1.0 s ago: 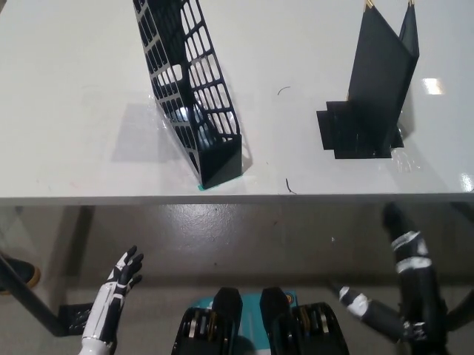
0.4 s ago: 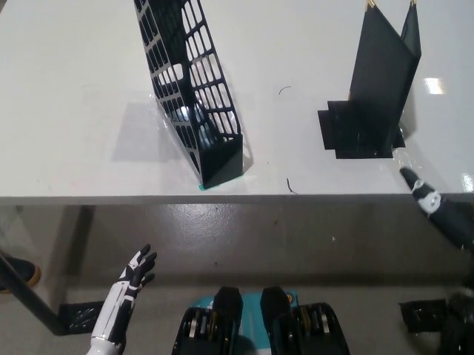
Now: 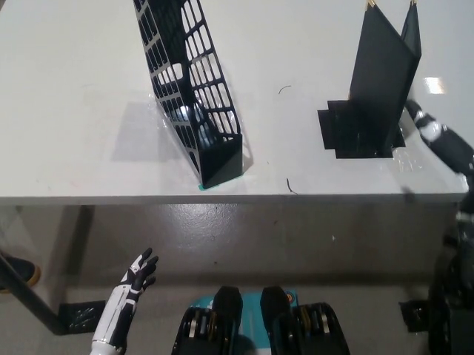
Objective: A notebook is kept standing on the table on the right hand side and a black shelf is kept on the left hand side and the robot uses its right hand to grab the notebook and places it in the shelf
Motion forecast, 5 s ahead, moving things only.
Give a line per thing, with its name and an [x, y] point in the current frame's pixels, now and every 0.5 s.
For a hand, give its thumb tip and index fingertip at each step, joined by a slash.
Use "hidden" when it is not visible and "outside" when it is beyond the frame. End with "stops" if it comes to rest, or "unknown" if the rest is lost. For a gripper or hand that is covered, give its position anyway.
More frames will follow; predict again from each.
black notebook: [384, 78] [384, 78] [367, 84] [419, 46] [424, 16] [400, 15] [363, 3] hidden hidden [214, 15] [195, 45]
left robot hand: [155, 279]/[157, 257] [154, 283]/[156, 262] [151, 283]/[153, 261] [149, 283]/[152, 262] [149, 285]/[151, 263] [149, 286]/[152, 265] [149, 286]/[152, 264] [150, 286]/[153, 264] [150, 287]/[153, 266] [150, 289]/[154, 268] [152, 290]/[155, 269]
right robot hand: [408, 102]/[473, 48] [363, 72]/[439, 13] [347, 116]/[409, 84] [409, 62]/[441, 63] [422, 19]/[455, 22] [398, 9]/[437, 15] [319, 0]/[370, 0] [229, 0]/[281, 0] [194, 5]/[247, 0] [206, 17]/[245, 0] [176, 20]/[218, 0]

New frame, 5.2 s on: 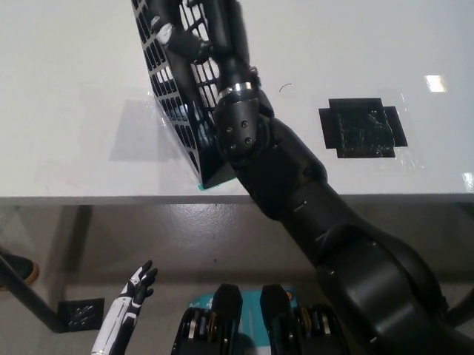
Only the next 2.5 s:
left robot hand: [153, 291]/[156, 269] [156, 291]/[161, 270] [158, 292]/[163, 270] [159, 293]/[163, 271] [159, 289]/[163, 267] [159, 278]/[163, 257]
right robot hand: [153, 19]/[200, 0] [133, 33]/[185, 0] [181, 24]/[253, 0] [275, 100]/[348, 32] [330, 220]/[394, 135] [338, 277]/[390, 208]

